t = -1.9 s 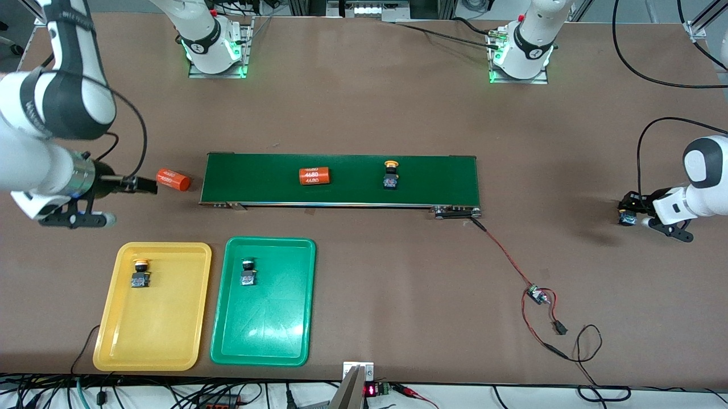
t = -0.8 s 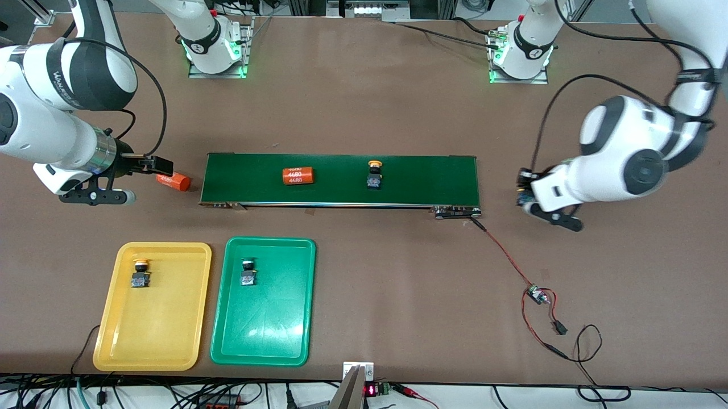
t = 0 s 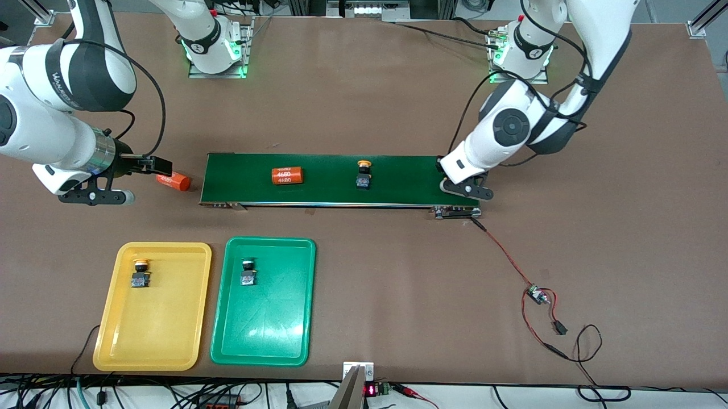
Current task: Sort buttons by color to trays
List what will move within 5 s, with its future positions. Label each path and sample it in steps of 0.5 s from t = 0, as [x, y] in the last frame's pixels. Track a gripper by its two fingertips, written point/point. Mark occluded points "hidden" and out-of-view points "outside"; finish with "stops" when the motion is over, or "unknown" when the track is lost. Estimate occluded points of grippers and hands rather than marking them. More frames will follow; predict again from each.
yellow push button: [363, 175] [355, 175] [349, 175] [343, 175] [336, 175] [330, 175] [323, 175] [318, 175] hidden hidden [235, 199]
green push button: hidden hidden [441, 178] [438, 178] [432, 180] [424, 180] [417, 180] [410, 180] [403, 180] [396, 180] [389, 180]
orange cylinder with white print: [287, 176] [279, 176] [273, 175] [265, 175] [259, 175] hidden hidden [238, 175] [231, 175] [224, 175] [220, 175]
robot's left gripper: [445, 175]/[456, 177] [440, 170]/[450, 172] [438, 172]/[449, 174] [433, 174]/[450, 177] [443, 174]/[477, 180] [514, 198]/[552, 195] [610, 203]/[655, 201] [638, 184]/[685, 183] [642, 179]/[690, 177] stops
robot's right gripper: [131, 171]/[168, 173] [130, 171]/[167, 172] [130, 171]/[167, 172] [130, 171]/[167, 172] [145, 170]/[181, 171] [205, 170]/[239, 175] [269, 181]/[300, 190] [294, 179]/[324, 187] [298, 179]/[323, 183] [294, 177]/[307, 179] [238, 202]/[253, 204]

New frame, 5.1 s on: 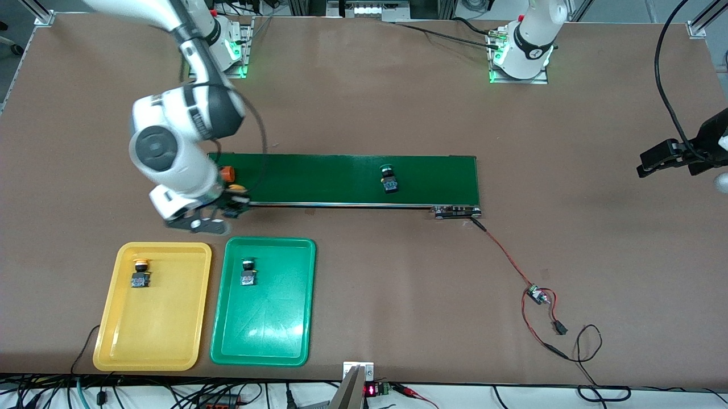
yellow push button: [235, 199] [202, 246] [181, 263] [175, 266] stops
green push button: [388, 180] [381, 180] [375, 180] [368, 180] [361, 180] [355, 180] [348, 180] hidden hidden hidden hidden
orange cylinder with white print: [220, 175] [212, 175] [202, 175] [188, 192] [184, 214] hidden [191, 229] stops
robot's right gripper: [224, 208]/[239, 210] [188, 253]/[203, 254] [167, 274]/[181, 273] [166, 271]/[181, 271] [153, 274]/[184, 273] [174, 242]/[209, 242] [235, 209]/[270, 204] [296, 187]/[329, 180] [313, 188]/[342, 182] [314, 190]/[342, 184] [317, 186]/[329, 184]

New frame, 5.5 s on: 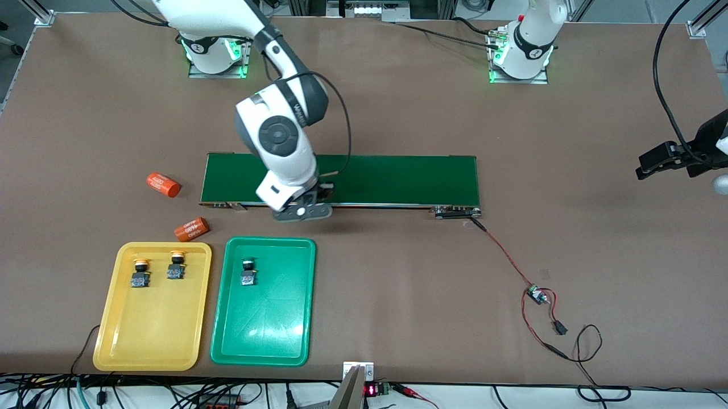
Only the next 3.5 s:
robot's right gripper: [302, 203]/[316, 202] [281, 259]/[295, 259] [274, 278]/[288, 277] [267, 278]/[287, 276] [256, 275]/[288, 271] [211, 231]/[248, 230] [145, 183]/[186, 183] [95, 148]/[135, 149]

